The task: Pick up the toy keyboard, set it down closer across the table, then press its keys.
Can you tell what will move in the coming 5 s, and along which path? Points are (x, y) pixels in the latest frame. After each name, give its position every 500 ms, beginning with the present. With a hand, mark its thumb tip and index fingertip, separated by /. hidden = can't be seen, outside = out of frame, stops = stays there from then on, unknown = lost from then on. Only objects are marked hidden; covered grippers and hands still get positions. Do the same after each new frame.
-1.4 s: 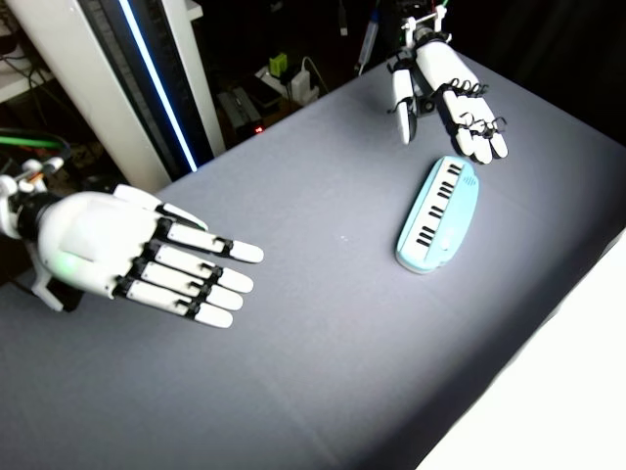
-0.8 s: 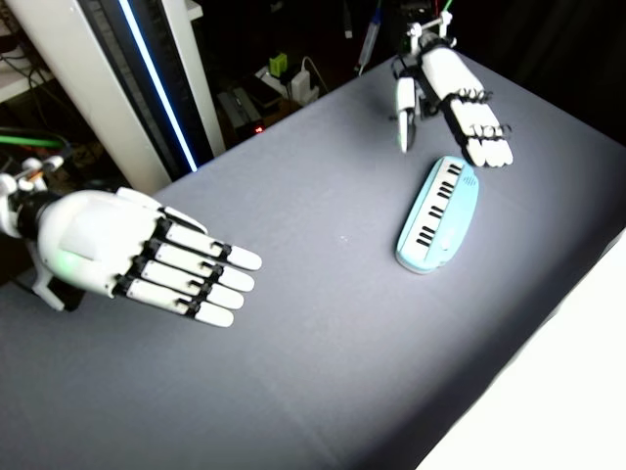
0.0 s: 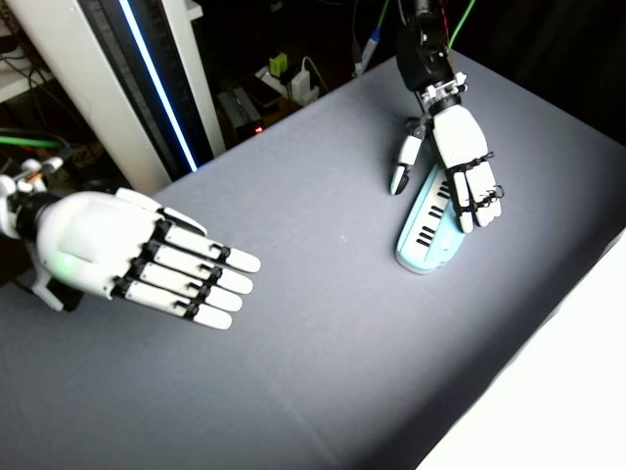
light blue toy keyboard: (438, 214) (438, 214) (436, 211) (394, 206) (322, 242) (294, 272) (291, 277) stops
left robot hand: (204, 233)/(258, 266) (204, 234)/(258, 267) (202, 236)/(255, 269) (194, 217)/(250, 245) (203, 196)/(258, 220) (208, 193)/(263, 214) (213, 202)/(269, 226) (224, 215)/(280, 244) (240, 229)/(298, 258) (235, 222)/(291, 250) (213, 208)/(266, 233)
right robot hand: (394, 193)/(468, 231) (403, 197)/(482, 233) (405, 197)/(472, 232) (372, 188)/(424, 230) (315, 213)/(344, 271) (290, 240)/(292, 305) (332, 208)/(358, 257) (386, 163)/(443, 189) (403, 147)/(460, 157) (402, 141)/(465, 147) (401, 120)/(476, 124)

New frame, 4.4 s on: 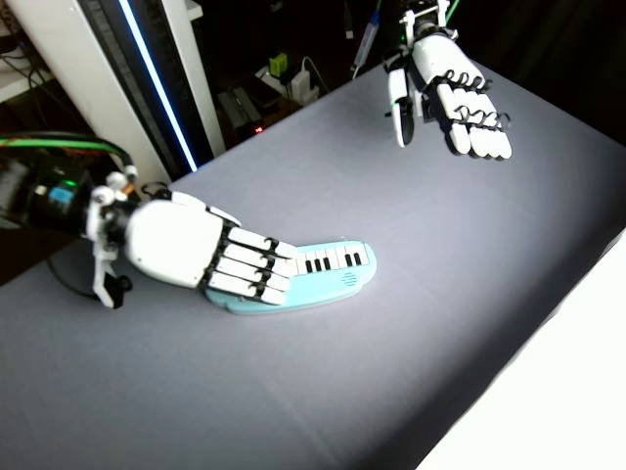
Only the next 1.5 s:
left robot hand: (240, 224)/(296, 254) (217, 211)/(271, 237) (195, 197)/(246, 220) (181, 189)/(231, 210)
right robot hand: (402, 145)/(463, 152) (401, 124)/(474, 128) (401, 104)/(485, 105) (400, 91)/(492, 91)

